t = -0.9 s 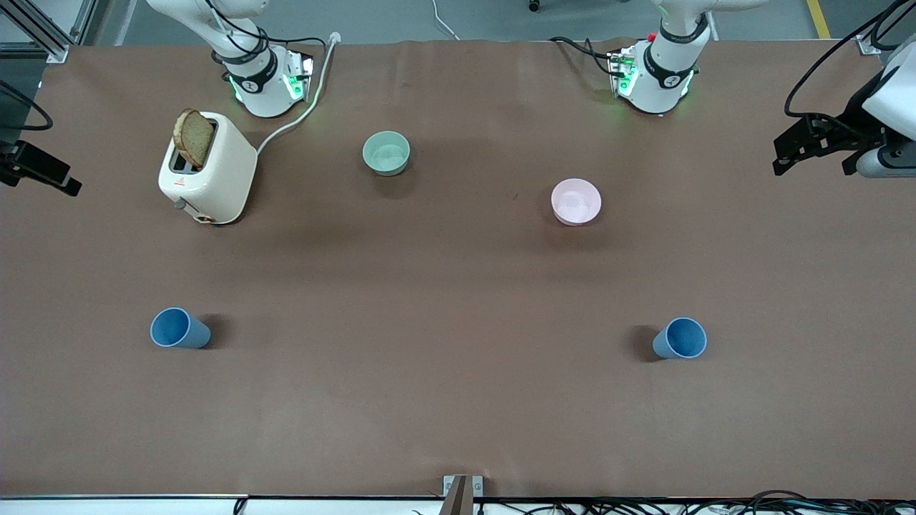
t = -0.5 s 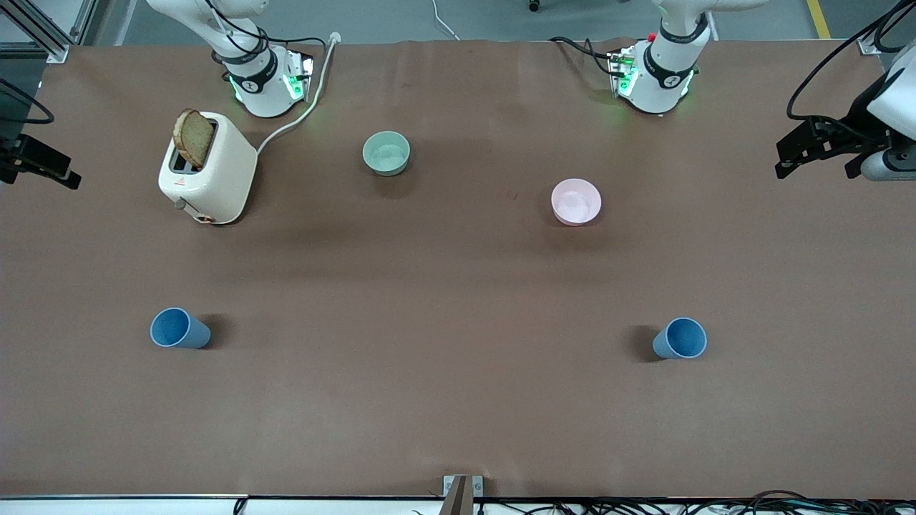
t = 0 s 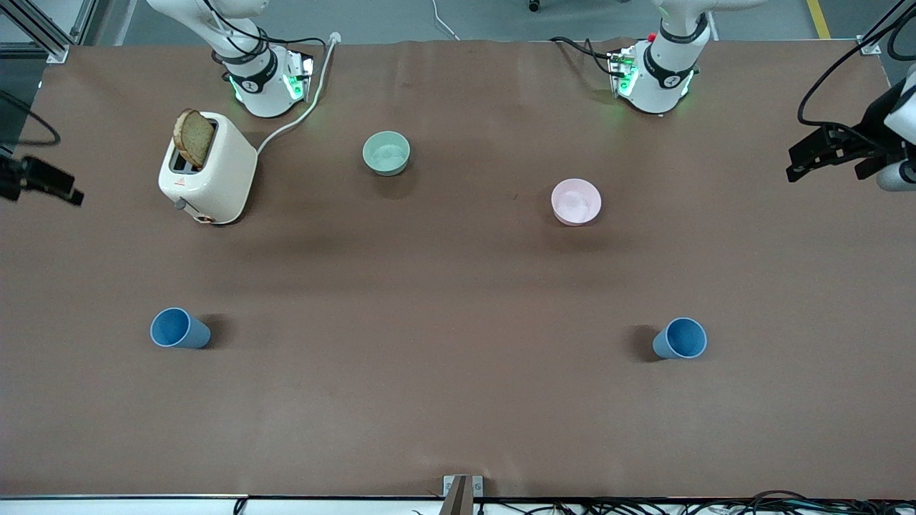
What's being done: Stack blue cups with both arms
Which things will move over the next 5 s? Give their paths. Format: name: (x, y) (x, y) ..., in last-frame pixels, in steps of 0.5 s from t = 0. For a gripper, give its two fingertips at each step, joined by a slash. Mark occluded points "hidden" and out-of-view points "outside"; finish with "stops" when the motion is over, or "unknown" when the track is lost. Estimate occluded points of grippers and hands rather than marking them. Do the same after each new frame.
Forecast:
blue cup: (179, 329) (179, 329) (179, 329) (179, 329) (178, 330) (171, 327) (152, 313) (155, 313) (209, 314) (332, 290) (416, 258)
blue cup: (680, 339) (680, 339) (680, 339) (680, 339) (679, 340) (676, 343) (570, 306) (468, 274) (442, 262) stops
robot's left gripper: (790, 178)/(853, 175) (762, 272)/(815, 266) (714, 328)/(756, 316) (685, 342)/(720, 330) (684, 339)/(701, 333) (691, 340)/(693, 339) (582, 301)/(584, 300) (471, 265)/(473, 263) (451, 256)/(455, 252) (451, 271)/(478, 247) (596, 233)/(643, 209)
robot's right gripper: (21, 195)/(80, 200) (71, 302)/(121, 303) (106, 333)/(151, 330) (136, 330)/(176, 326) (156, 331)/(172, 329) (151, 332)/(153, 332) (131, 316)/(133, 316) (130, 315)/(132, 315) (189, 315)/(190, 315) (312, 292)/(314, 292) (409, 254)/(411, 254)

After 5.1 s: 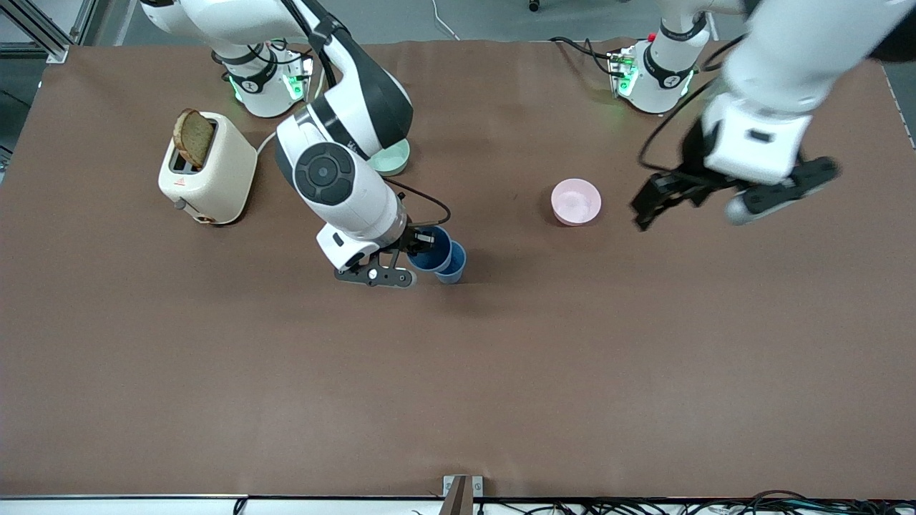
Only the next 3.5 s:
robot's left gripper: (642, 226)/(691, 204) (751, 210)/(810, 198) (753, 186)/(811, 180) (757, 170)/(817, 173) (757, 171)/(818, 173) (767, 170)/(829, 171) (773, 171)/(836, 172) (779, 171)/(844, 172)
robot's right gripper: (412, 250)/(414, 250) (429, 246)/(430, 246) (430, 245)/(431, 245) (429, 246)/(431, 246) (419, 247)/(439, 249) (333, 253)/(379, 263) (147, 223)/(195, 244) (16, 178)/(72, 193)

